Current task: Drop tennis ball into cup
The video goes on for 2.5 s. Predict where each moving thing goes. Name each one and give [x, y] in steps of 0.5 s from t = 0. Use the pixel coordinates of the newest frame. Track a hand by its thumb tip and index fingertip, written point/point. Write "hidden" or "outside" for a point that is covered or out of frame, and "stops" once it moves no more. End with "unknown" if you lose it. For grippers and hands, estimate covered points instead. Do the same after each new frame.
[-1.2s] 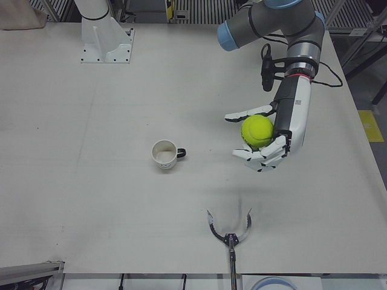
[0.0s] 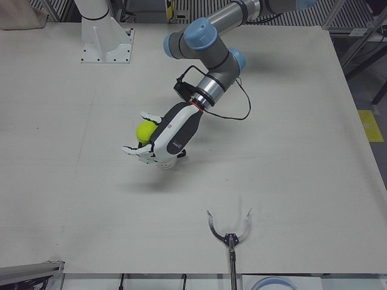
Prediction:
yellow tennis ball: [148, 133] [156, 145] [164, 157] stops
five-fingered robot hand: [142, 114]/[123, 148] [140, 112]/[126, 161] [138, 110]/[130, 173] [138, 97]/[130, 176] [171, 114]/[172, 202] [214, 140]/[225, 236]

